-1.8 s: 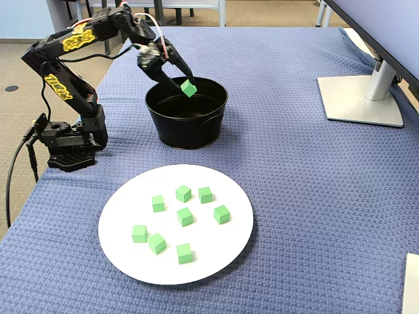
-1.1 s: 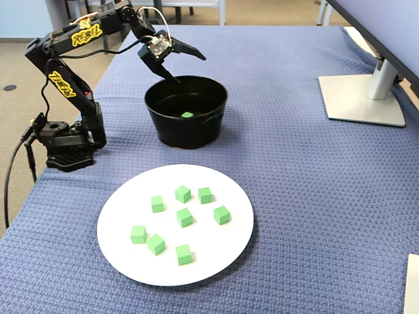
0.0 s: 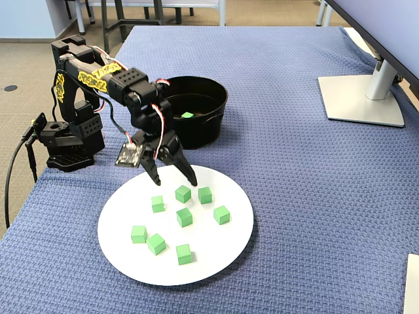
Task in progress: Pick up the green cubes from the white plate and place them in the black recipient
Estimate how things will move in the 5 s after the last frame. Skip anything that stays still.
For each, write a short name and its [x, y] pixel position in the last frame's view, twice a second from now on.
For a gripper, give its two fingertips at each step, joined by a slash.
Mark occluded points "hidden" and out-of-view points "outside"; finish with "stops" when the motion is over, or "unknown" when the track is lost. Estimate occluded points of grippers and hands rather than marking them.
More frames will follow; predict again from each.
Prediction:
green cube: [183, 194] [183, 194] [183, 194] [183, 194] [183, 194] [183, 194] [181, 188] [182, 143] [192, 86] [196, 82] hidden
gripper: [163, 188]/[189, 190] [168, 192]/[183, 197] [183, 185]/[195, 190] [180, 185]/[192, 190] [176, 189]/[186, 194] [178, 193]/[187, 198] [178, 193]/[180, 194] [179, 147]/[181, 147] [191, 89]/[192, 88] [195, 83]/[197, 82] [198, 85]/[212, 76]

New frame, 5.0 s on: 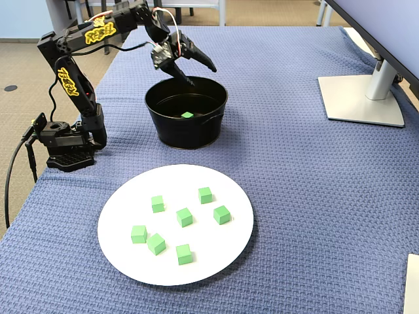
green cube: [158, 203] [158, 203] [158, 203] [158, 203] [158, 203] [158, 203] [157, 197] [155, 187] [168, 136] [181, 86] hidden
gripper: [198, 85]/[212, 76] [174, 139]/[182, 138] [153, 183]/[167, 181] [151, 199]/[167, 195] [144, 209]/[161, 204] [150, 214]/[166, 210] [154, 211]/[157, 210] [153, 198]/[156, 197] [173, 117]/[175, 116] [182, 89]/[183, 88] [182, 91]/[209, 70]

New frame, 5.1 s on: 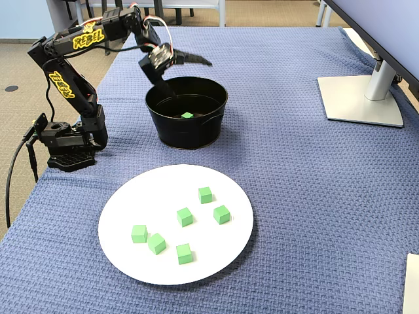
green cube: [139, 234] [139, 234] [139, 234] [139, 234] [139, 234] [139, 234] [139, 234] [139, 234] [151, 201] [162, 168] [172, 136]
gripper: [182, 97]/[212, 76] [153, 162]/[190, 157] [139, 202]/[168, 202] [135, 212]/[162, 213] [137, 226]/[164, 225] [137, 230]/[166, 226] [129, 235]/[158, 232] [131, 242]/[157, 238] [131, 241]/[133, 241] [130, 223]/[133, 223] [176, 135]/[178, 134]

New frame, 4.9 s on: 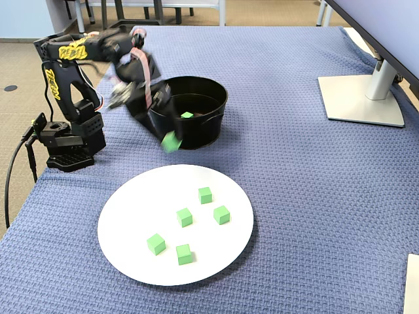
green cube: [171, 142] [179, 112] [196, 119] [196, 119] [196, 119] [196, 119] [196, 119] hidden [196, 119] hidden [196, 119]
green cube: [205, 195] [205, 195] [205, 195] [205, 195] [205, 195] [205, 195] [205, 195] [205, 195] [205, 195] [203, 189] [197, 164]
gripper: [165, 153]/[167, 152] [187, 97]/[188, 96] [182, 99]/[197, 89] [180, 110]/[197, 102] [168, 193]/[187, 190] [179, 202]/[201, 194] [191, 197]/[212, 189] [196, 197]/[215, 190] [198, 201]/[215, 195] [200, 200]/[203, 199] [194, 175]/[197, 174]

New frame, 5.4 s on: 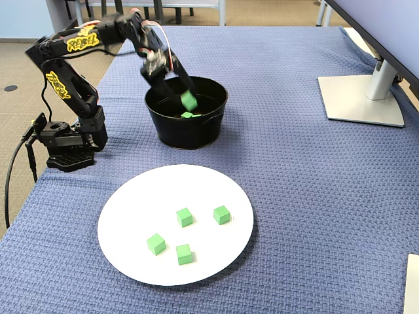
green cube: [189, 100] [186, 95] [198, 114] stops
green cube: [185, 217] [185, 217] [185, 217] [185, 217] [185, 217] [186, 217] [182, 210] [176, 181] [184, 104] hidden hidden
gripper: [189, 110]/[191, 108] [178, 86]/[186, 78] [193, 135]/[211, 127] [172, 203]/[190, 202] [179, 216]/[201, 206] [182, 219]/[204, 209] [179, 225]/[185, 223] [171, 194]/[173, 193] [184, 107]/[186, 105] [182, 103]/[191, 94] [193, 126]/[212, 112]

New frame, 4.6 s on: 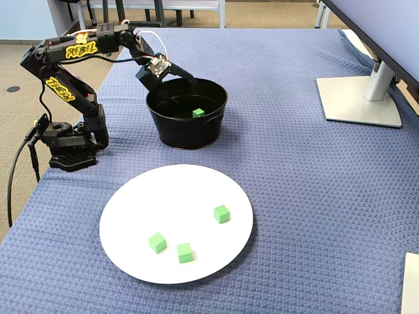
green cube: [222, 215] [222, 215] [222, 215] [222, 215] [222, 215] [222, 215] [222, 215] [220, 216] [217, 218] [210, 188] [201, 136]
gripper: [182, 103]/[195, 90] [189, 141]/[212, 127] [172, 200]/[196, 191] [176, 227]/[200, 215] [191, 227]/[215, 213] [210, 218]/[230, 204] [215, 220]/[232, 207] [216, 228]/[231, 217] [215, 228]/[217, 226] [212, 196]/[214, 195] [193, 128]/[194, 127]

